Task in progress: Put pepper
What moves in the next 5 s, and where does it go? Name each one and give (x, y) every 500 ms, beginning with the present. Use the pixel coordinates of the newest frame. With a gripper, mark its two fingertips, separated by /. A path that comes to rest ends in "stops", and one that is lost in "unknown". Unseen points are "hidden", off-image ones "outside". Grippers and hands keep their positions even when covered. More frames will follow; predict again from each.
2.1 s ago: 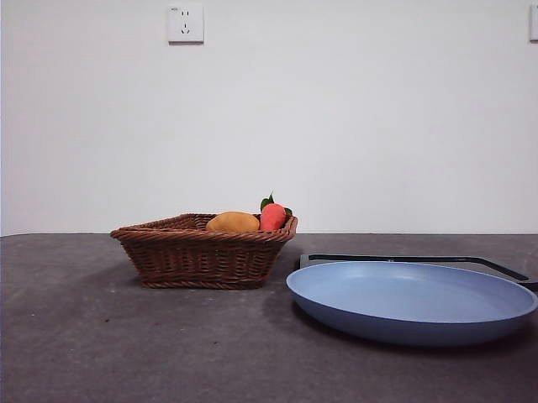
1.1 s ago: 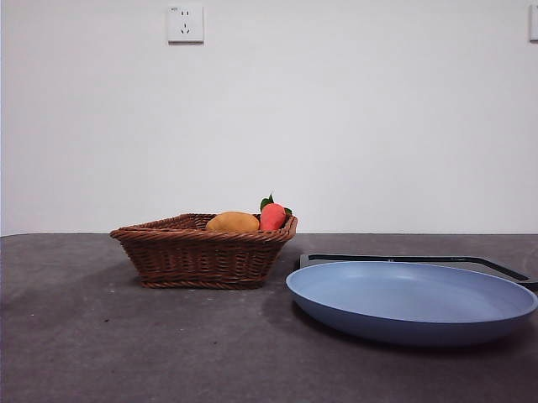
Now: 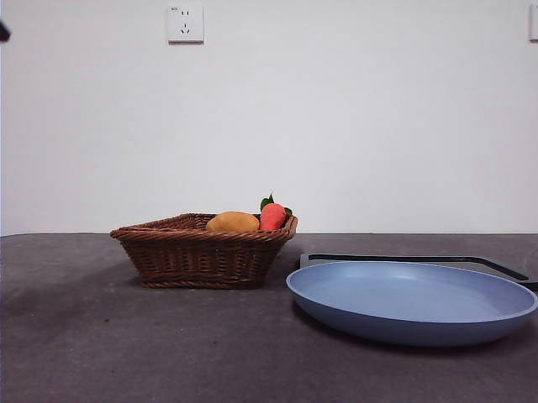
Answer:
blue plate: (412, 301) (412, 301) (412, 301) (411, 295) (423, 229) (461, 72) (465, 52) (465, 52) (465, 52) (449, 94) (418, 160)
left gripper: (7, 40)/(10, 34) (19, 23)/(22, 17) (20, 23)/(24, 16) (26, 22)/(29, 16) (68, 54)/(83, 46) (161, 153)/(209, 139) (195, 226)/(239, 223) (195, 250)/(238, 248) (200, 250)/(228, 249) (216, 170)/(243, 170) (270, 82)/(308, 84)
right gripper: outside outside (488, 248)/(532, 262) (486, 287)/(515, 295) (488, 261)/(503, 271) outside outside outside outside outside (503, 153)/(514, 167)

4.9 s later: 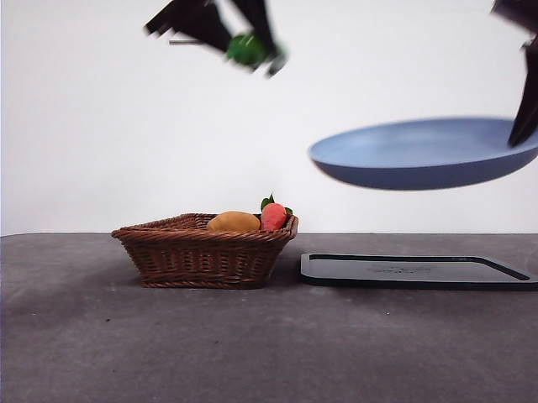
blue plate: (426, 153) (398, 176) (401, 180) (408, 188) (416, 223) (405, 255) stops
green pepper: (255, 52) (365, 132) (380, 170) (387, 178) (401, 217) (393, 251) stops
left gripper: (239, 59)/(275, 60) (346, 138)/(387, 143) (352, 171)/(398, 175) (356, 113)/(397, 96) outside outside outside outside outside outside outside
right gripper: (511, 146)/(520, 162) (484, 169)/(498, 181) (488, 170)/(499, 182) (494, 178)/(501, 195) (493, 214)/(498, 230) (475, 251)/(482, 262) (482, 228)/(506, 238) outside outside outside outside

